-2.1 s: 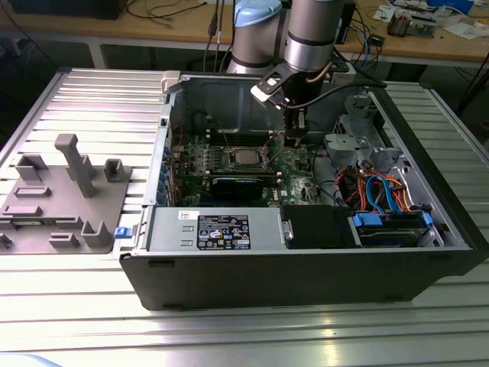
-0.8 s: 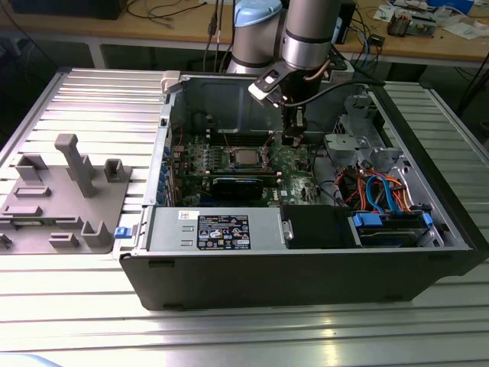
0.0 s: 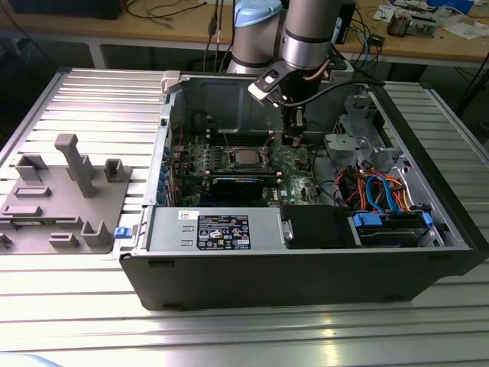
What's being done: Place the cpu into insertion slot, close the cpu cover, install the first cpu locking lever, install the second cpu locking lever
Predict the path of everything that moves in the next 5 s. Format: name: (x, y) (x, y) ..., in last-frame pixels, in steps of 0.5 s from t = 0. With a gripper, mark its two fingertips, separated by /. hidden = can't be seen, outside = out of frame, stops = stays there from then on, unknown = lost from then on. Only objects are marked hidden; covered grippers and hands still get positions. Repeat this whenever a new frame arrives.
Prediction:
gripper: (286, 143)/(286, 143) (285, 143)/(285, 143) (283, 143)/(283, 143) (281, 143)/(281, 143) (280, 143)/(280, 143) (279, 143)/(279, 143) stops

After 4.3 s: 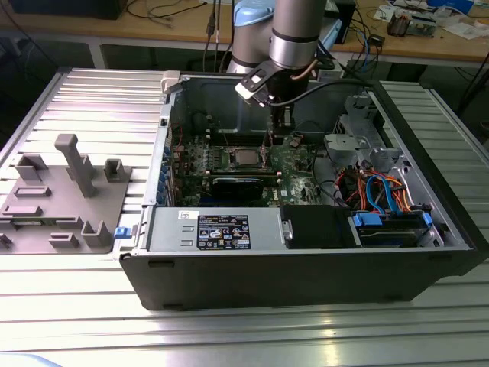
metal CPU socket cover: (266, 146) (266, 146) (265, 146) (265, 146) (265, 146) (264, 146) (257, 148) (249, 153) (246, 156) stops
gripper: (276, 143)/(276, 143) (276, 143)/(276, 143) (275, 143)/(275, 143) (275, 143)/(275, 143) (274, 143)/(274, 143) (273, 143)/(273, 143) (272, 143)/(272, 143) (272, 143)/(272, 143) (272, 143)/(272, 143) (269, 143)/(269, 143) (266, 144)/(266, 144)

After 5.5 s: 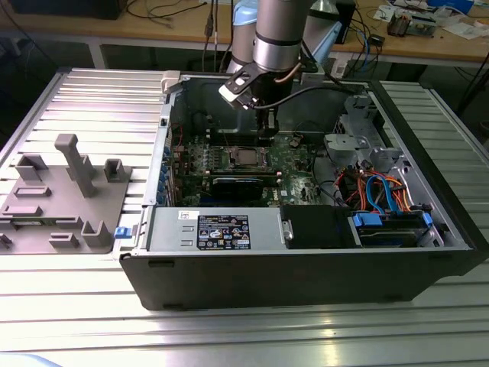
gripper: (260, 145)/(260, 145) (254, 147)/(254, 146) (244, 150)/(244, 150) (242, 150)/(242, 150) (241, 151)/(241, 151) (241, 151)/(241, 151) (240, 152)/(240, 152) (239, 153)/(239, 153) (238, 155)/(238, 155) stops

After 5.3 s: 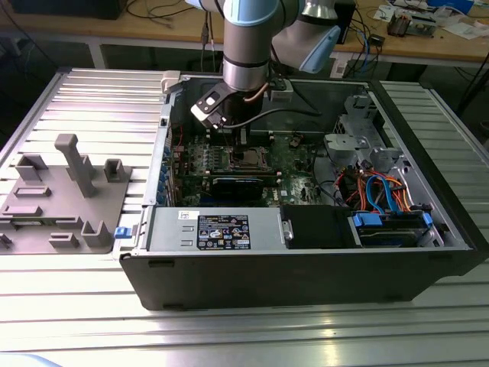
gripper: (238, 158)/(238, 158) (238, 157)/(238, 157) (239, 156)/(239, 156) (244, 156)/(244, 156) (245, 156)/(245, 156) (245, 156)/(245, 156) (245, 156)/(245, 156) (246, 155)/(246, 155) (246, 153)/(246, 152) (246, 149)/(246, 149) (246, 148)/(246, 148)

